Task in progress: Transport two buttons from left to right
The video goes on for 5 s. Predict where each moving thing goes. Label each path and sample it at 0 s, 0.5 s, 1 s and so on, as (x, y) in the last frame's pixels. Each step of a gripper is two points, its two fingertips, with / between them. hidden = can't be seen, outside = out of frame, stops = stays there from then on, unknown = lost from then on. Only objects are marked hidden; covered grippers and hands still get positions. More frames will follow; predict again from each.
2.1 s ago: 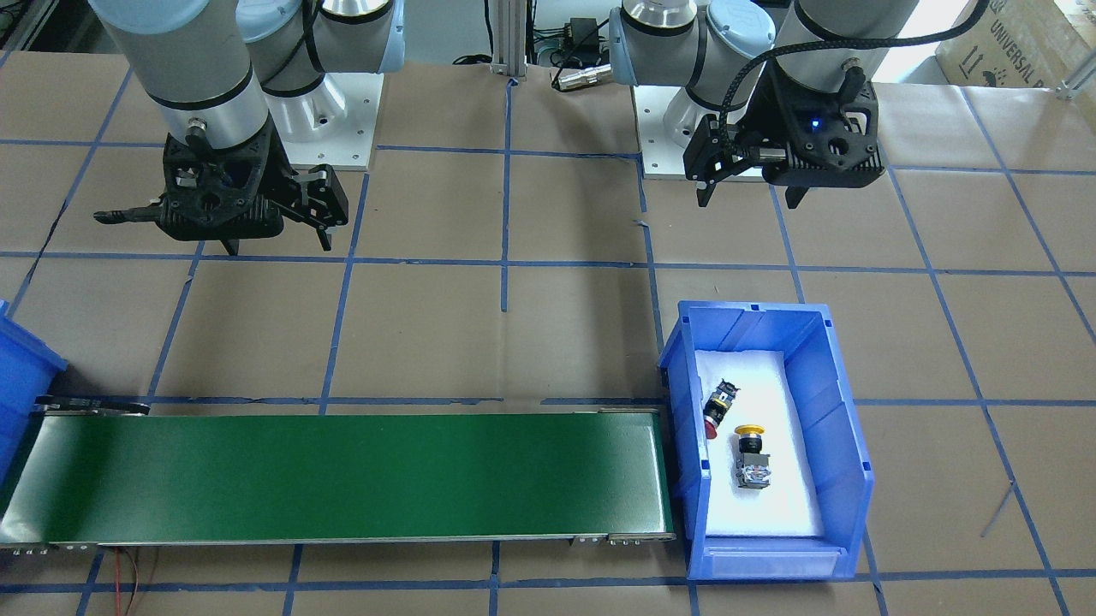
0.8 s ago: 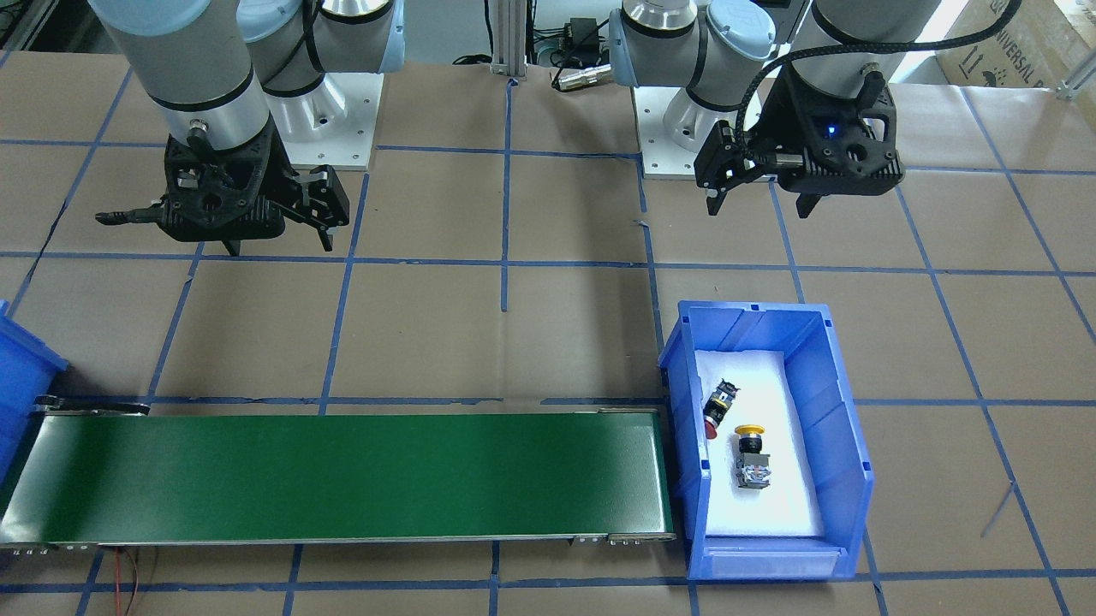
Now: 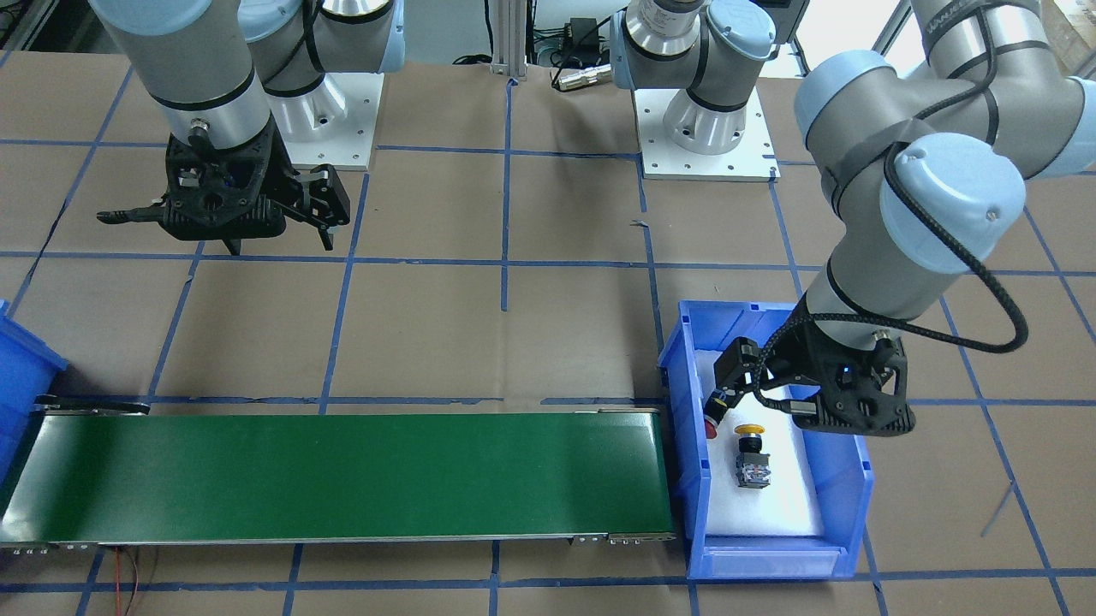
yellow-capped push button: (752, 457) (752, 457) (752, 457) (752, 457) (752, 457) (752, 457) (742, 453) (714, 443) (685, 432) (657, 429) (629, 449)
robot's left gripper: (813, 398)/(733, 393) (827, 445)/(752, 439) (814, 442)/(744, 440) (804, 431)/(737, 429) (802, 437)/(737, 437) (790, 445)/(729, 445) (769, 447)/(744, 447) (775, 439)/(752, 440) (751, 425)/(726, 424) (660, 413)/(635, 411) (632, 440)/(607, 437)

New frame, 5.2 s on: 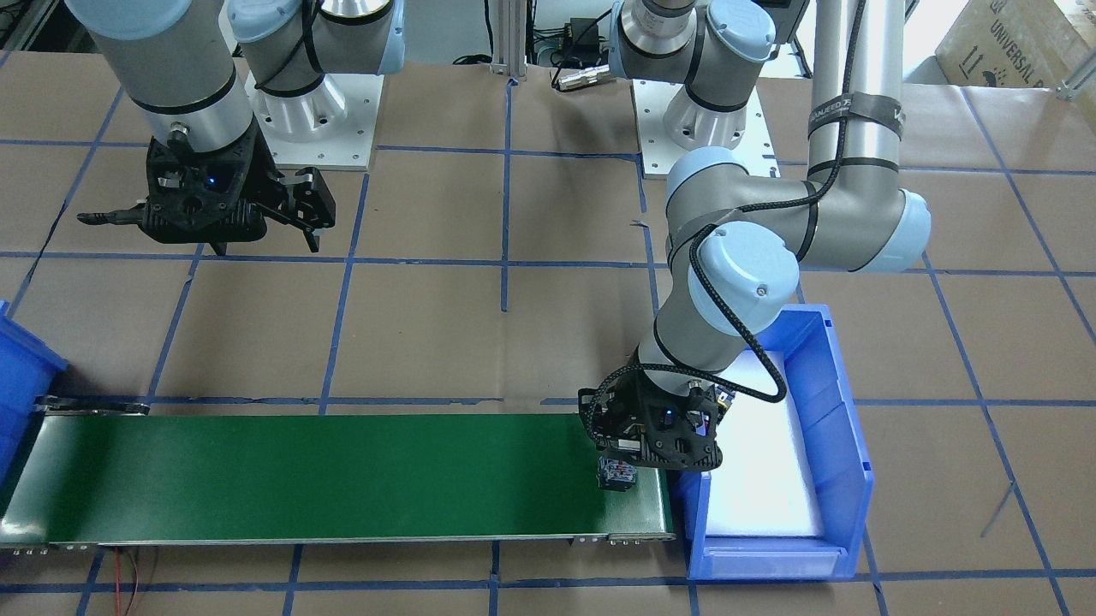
yellow-capped push button: (616, 457) (603, 458) (589, 458) (577, 459) (566, 459) (556, 459) (549, 459) (542, 459) (532, 459) (522, 459) (511, 459)
robot's left gripper: (628, 445)/(603, 443) (620, 446)/(595, 444) (617, 446)/(588, 444) (618, 442)/(567, 440) (662, 422)/(595, 416) (736, 393)/(664, 384) (766, 385)/(695, 368) (790, 389)/(723, 366) (799, 395)/(738, 369) (786, 400)/(729, 375) (768, 399)/(717, 375)

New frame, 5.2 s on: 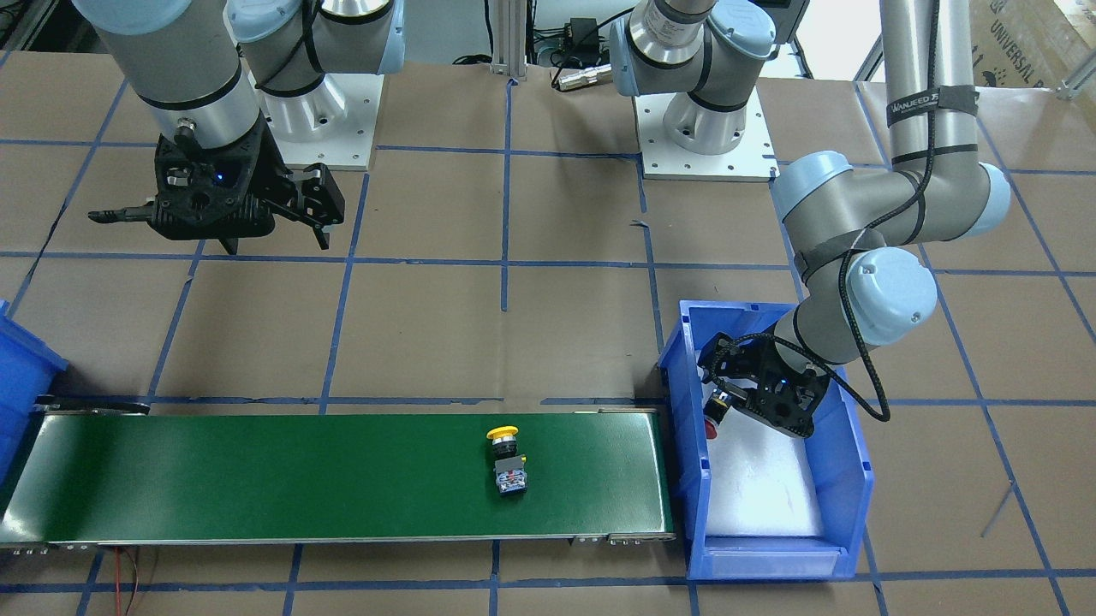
yellow-capped push button: (507, 459) (499, 460) (489, 460) (480, 460) (472, 460) (462, 460) (451, 460) hidden hidden hidden hidden
red-capped push button: (718, 409) (718, 409) (728, 417) (743, 412) (756, 402) (693, 408) (631, 415) (620, 430) (622, 448) (616, 457) (603, 458)
robot's left gripper: (758, 400)/(709, 377) (749, 407)/(706, 386) (743, 407)/(721, 397) (768, 402)/(745, 395) (745, 376)/(719, 373) (671, 399)/(645, 398) (634, 399)/(609, 399) (623, 415)/(599, 416) (630, 438)/(606, 439) (635, 433)/(601, 436) (659, 411)/(598, 412)
robot's right gripper: (327, 249)/(244, 254) (332, 261)/(247, 268) (375, 341)/(285, 354) (427, 392)/(344, 408) (464, 425)/(387, 437) (481, 450)/(408, 460) (475, 462)/(402, 471) (468, 464)/(397, 472) (460, 470)/(406, 476) (398, 468)/(364, 471) (205, 415)/(165, 420)

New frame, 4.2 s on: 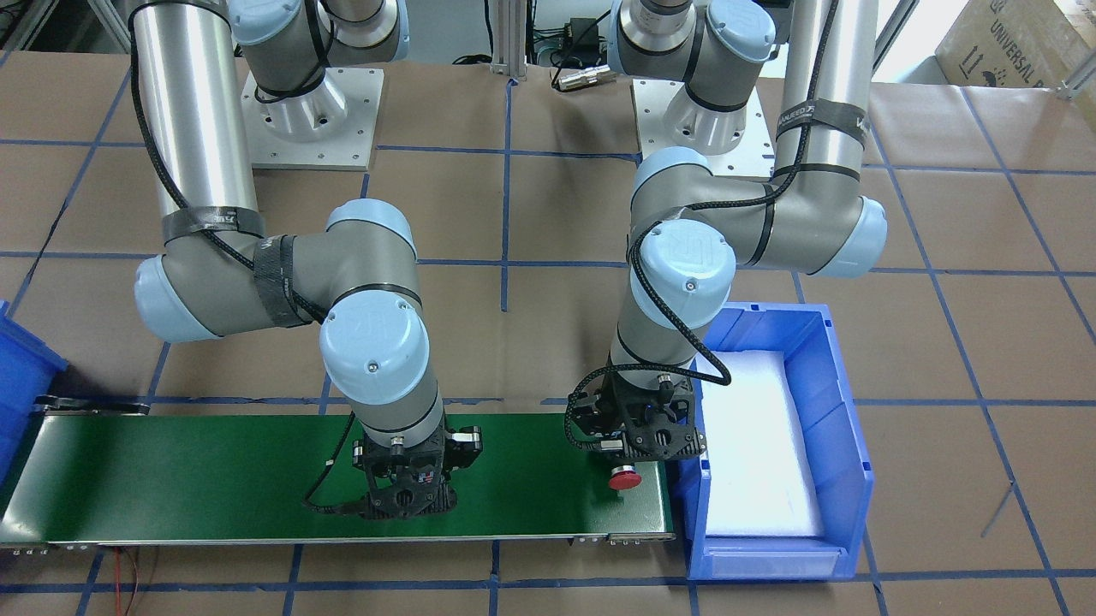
red-capped push button: (623, 457) (610, 457) (597, 458) (584, 458) (572, 459) (561, 459) (550, 459) (538, 459) (526, 459) (516, 459) (505, 459)
robot's left gripper: (631, 437)/(606, 439) (646, 428)/(594, 431) (684, 367)/(611, 366) (763, 259)/(683, 258) (783, 208)/(704, 203) stops
robot's right gripper: (443, 473)/(409, 477) (321, 446)/(284, 450) (70, 387)/(29, 392) outside outside outside outside outside outside outside outside

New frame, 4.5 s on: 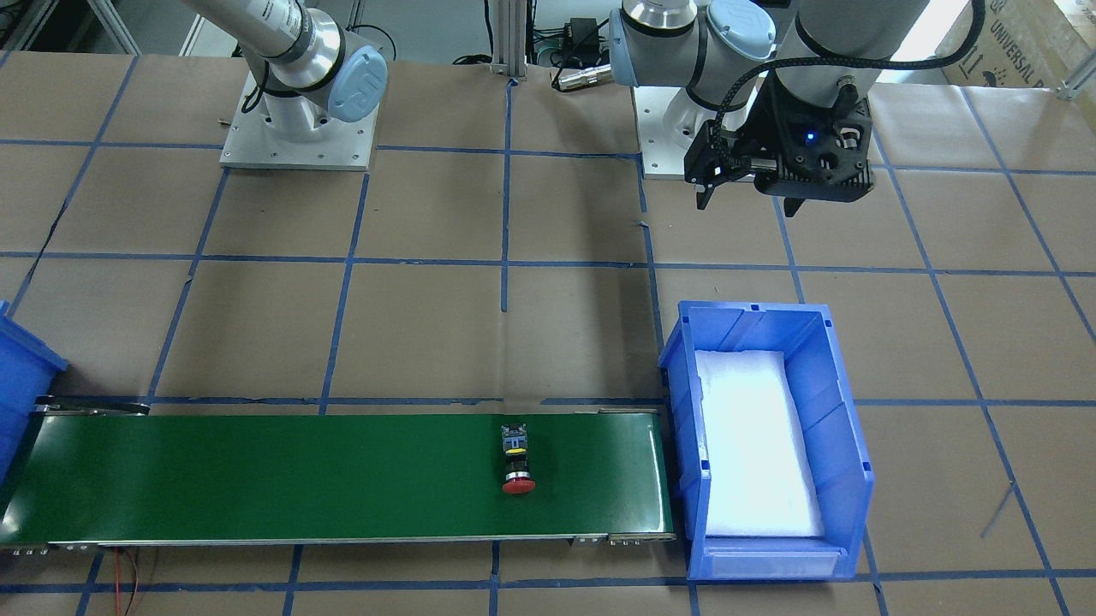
red-capped push button: (515, 459) (504, 459) (493, 460) (482, 460) (471, 460) (460, 460) (451, 460) (441, 460) (429, 461) (416, 462) hidden
robot's left gripper: (782, 211)/(703, 205) (783, 211)/(703, 205) (790, 210)/(710, 205) (789, 217)/(709, 212) (784, 246)/(704, 240) (783, 248)/(703, 244) (781, 247)/(699, 244) (779, 246)/(697, 243) (777, 245)/(695, 242) (770, 241)/(689, 237) (769, 240)/(688, 236)
robot's right gripper: outside outside (61, 367)/outside (175, 366)/(88, 378) (256, 363)/(170, 368) (315, 366)/(228, 375) (386, 386)/(299, 402) (423, 413)/(342, 429) (432, 445)/(356, 458) (436, 458)/(363, 471) (436, 458)/(364, 470)

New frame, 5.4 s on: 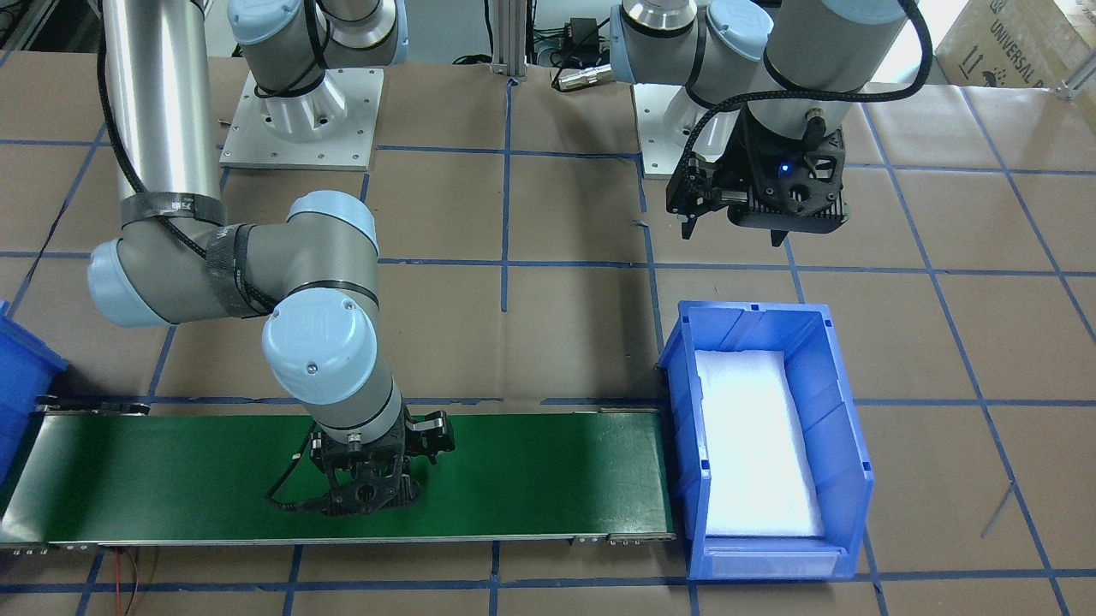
robot's right gripper: (431, 457)/(369, 468) (388, 450)/(361, 454) (215, 398)/(185, 400) outside outside outside outside outside outside outside outside

